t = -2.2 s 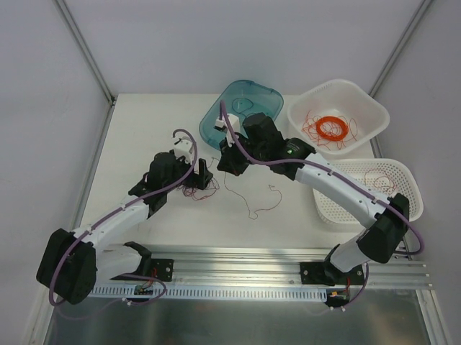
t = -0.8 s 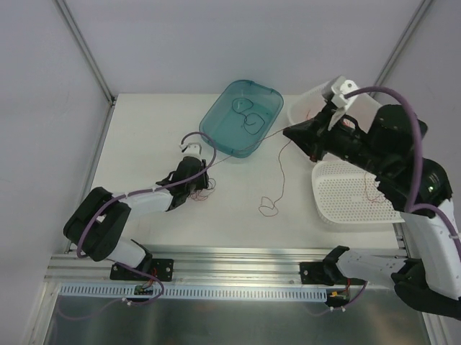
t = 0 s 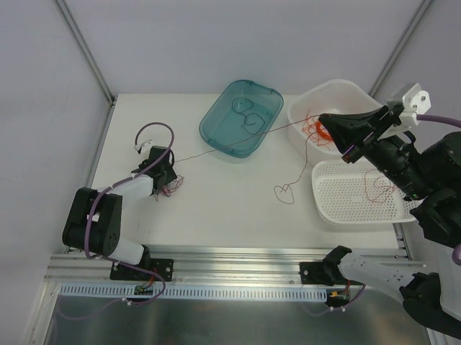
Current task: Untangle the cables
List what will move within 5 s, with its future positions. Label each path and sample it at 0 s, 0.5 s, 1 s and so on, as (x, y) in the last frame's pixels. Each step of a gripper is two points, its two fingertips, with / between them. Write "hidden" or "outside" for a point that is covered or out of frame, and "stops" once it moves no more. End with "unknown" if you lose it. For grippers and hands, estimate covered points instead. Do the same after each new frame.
red cable: (252, 137) (251, 158) (254, 192) (265, 193) (269, 191) (274, 190) (275, 185) (271, 181) (274, 199) (276, 224) (272, 232)
red cable: (169, 186) (173, 183) (189, 190) (197, 197) (199, 200) (206, 205) (197, 202) (189, 199) (180, 194) stops
red cable: (168, 186) (172, 183) (187, 191) (195, 197) (198, 200) (204, 206) (196, 202) (187, 199) (178, 195) stops
dark purple cable: (166, 184) (170, 183) (186, 190) (194, 196) (198, 199) (204, 205) (195, 201) (186, 198) (177, 194) stops
robot's left gripper: (158, 180)/(169, 175) (169, 175)/(170, 174) (194, 179)/(196, 179) (206, 185)/(207, 186) (207, 187)/(209, 188) (202, 192)/(209, 194) (195, 192)/(203, 192) (182, 192)/(191, 190) (169, 180)/(189, 176) (158, 167)/(183, 166) (151, 179)/(178, 182)
robot's right gripper: (324, 114)/(324, 114) (274, 146)/(274, 146) (244, 184)/(256, 175) (209, 180)/(217, 169) (204, 178)/(204, 178) (214, 169)/(214, 169) (242, 138)/(242, 138) (286, 109)/(286, 109) (277, 139)/(277, 139) (288, 211)/(288, 211) (286, 230)/(300, 231)

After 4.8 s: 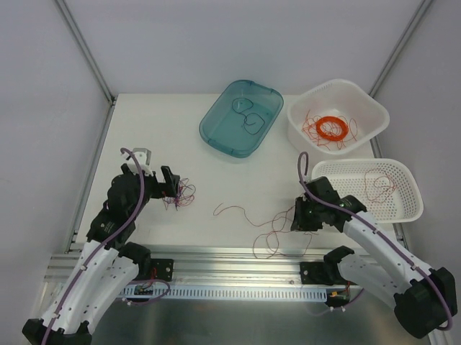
red cable: (274, 231) (269, 234) (265, 236) (275, 222) (289, 204) (304, 185) (317, 178) (323, 176) (324, 200) (318, 207) (316, 208)
robot's left gripper: (152, 173)/(178, 175) (152, 182)/(178, 185) stops
robot's right gripper: (292, 229)/(295, 229) (274, 224)/(299, 226) (259, 224)/(283, 225) (269, 224)/(269, 224) (280, 165)/(280, 165) (342, 128)/(342, 128) (365, 114)/(365, 114) (371, 114)/(371, 114) (383, 174)/(383, 174) (361, 173)/(379, 191) (290, 215)/(311, 218)

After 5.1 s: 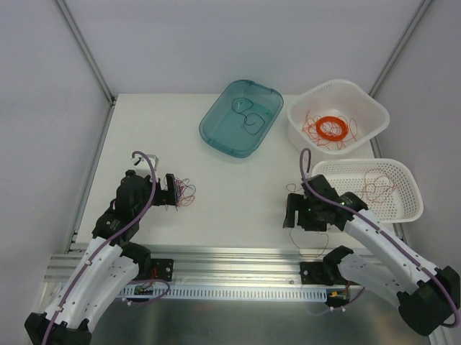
red cable: (316, 208) (313, 207) (323, 189) (350, 177) (353, 198) (351, 199) (349, 195) stops
red cable: (181, 193) (181, 193) (181, 193) (181, 193) (181, 193) (181, 193) (181, 193) (181, 193) (182, 194) (197, 200) (199, 199)
red cable: (180, 194) (180, 194) (180, 194) (180, 194) (180, 194) (180, 194) (180, 194) (180, 194) (181, 196) (195, 202) (197, 200)
dark purple cable: (179, 193) (179, 193) (179, 193) (179, 193) (179, 193) (179, 193) (179, 193) (179, 193) (180, 194) (195, 202) (195, 198)
robot's left gripper: (151, 184)/(177, 187) (151, 184)/(177, 187) (150, 183)/(177, 186) (150, 183)/(177, 186) (150, 183)/(177, 186) (150, 183)/(176, 186) (150, 183)/(177, 186) (154, 188)/(180, 188) (169, 191)/(189, 187) (198, 189)/(216, 189) (176, 193)/(191, 186)
robot's right gripper: (285, 225)/(305, 228) (285, 231)/(285, 231) (287, 155)/(287, 155) (354, 142)/(354, 142) (366, 177)/(366, 177) (351, 200)/(355, 207) (371, 164)/(390, 186) (329, 171)/(353, 183) (270, 185)/(293, 183) (253, 180)/(273, 179) (216, 178)/(229, 181)

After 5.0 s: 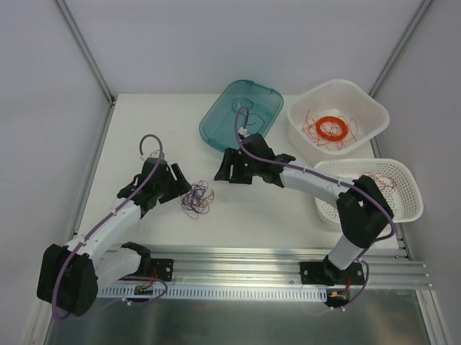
red cable: (199, 199) (199, 199) (197, 198) (240, 158) (284, 128) (317, 142) (340, 159) (346, 189) (350, 196) stops
red cable: (197, 200) (197, 200) (195, 199) (191, 194) (186, 190) (180, 189) (179, 189) (180, 189) (182, 190) (197, 193) (211, 197)
dark purple cable: (195, 198) (195, 198) (194, 198) (190, 193) (185, 190) (180, 189) (179, 189) (180, 188) (182, 189) (196, 193) (210, 197)
robot's left gripper: (176, 193)/(191, 186) (182, 196)/(196, 189) (184, 199)/(197, 192) (185, 194)/(194, 189) (174, 193)/(183, 188) (165, 189)/(182, 181) (155, 173)/(180, 170) (152, 182)/(177, 181) (155, 187)/(180, 185) (165, 186)/(186, 181) (207, 196)/(223, 194)
robot's right gripper: (216, 178)/(229, 181) (206, 183)/(211, 185) (207, 186)/(207, 186) (230, 153)/(230, 153) (302, 111)/(302, 111) (319, 128)/(319, 128) (350, 139)/(350, 139) (358, 176)/(358, 176) (350, 174)/(371, 193) (323, 155)/(349, 163) (269, 169)/(291, 169)

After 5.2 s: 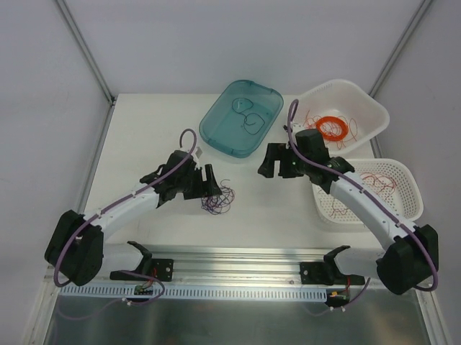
red cable: (218, 198) (218, 199) (219, 199) (219, 200) (222, 191) (226, 181) (243, 161) (274, 144) (300, 132) (309, 138) (340, 134)
dark purple cable: (217, 199) (217, 200) (217, 200) (217, 201) (219, 193) (215, 195) (199, 195) (180, 192) (169, 193) (167, 193) (165, 194)
robot's left gripper: (205, 194)/(221, 192) (201, 191)/(217, 192) (200, 201)/(216, 198) (199, 206)/(215, 203) (201, 203)/(214, 199) (200, 196)/(203, 195) (176, 196)/(177, 195) (155, 192)/(156, 192) (137, 190)/(138, 189) (141, 189)/(142, 188) (137, 190)/(138, 190)
robot's right gripper: (259, 171)/(279, 170) (237, 174)/(242, 171) (219, 183)/(223, 179) (222, 193)/(223, 191) (227, 184)/(227, 184) (237, 159)/(237, 159) (286, 120)/(286, 120) (346, 103)/(346, 103) (385, 87)/(385, 87) (371, 97)/(371, 97) (433, 77)/(433, 77)

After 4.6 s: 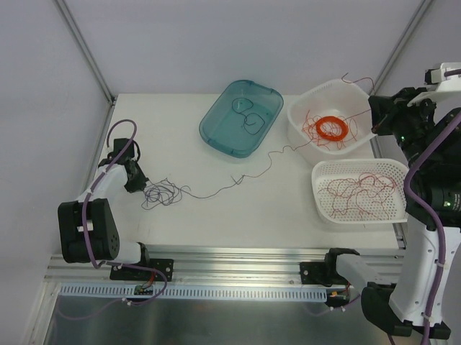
red cable: (310, 142) (350, 131) (364, 122) (391, 117) (383, 122) (372, 143) (360, 170) (351, 185) (348, 192) stops
dark purple cable: (167, 193) (164, 194) (156, 193) (143, 182) (161, 184) (172, 190) stops
robot's left gripper: (141, 188)/(142, 188) (136, 191)/(137, 191) (129, 190)/(130, 189) (114, 178)/(115, 177) (145, 180)/(146, 179) (158, 191)/(165, 188) (155, 192)/(173, 183) (155, 191)/(174, 182) (156, 191)/(175, 183) (162, 193)/(179, 185) (201, 196)/(216, 192)
robot's right gripper: (374, 96)/(374, 96) (453, 76)/(453, 76) outside outside (441, 78)/(441, 78) (431, 84)/(431, 84) (410, 114)/(410, 114) (375, 166)/(375, 166) (355, 185)/(368, 200) (342, 160)/(366, 174) (284, 170)/(306, 169)

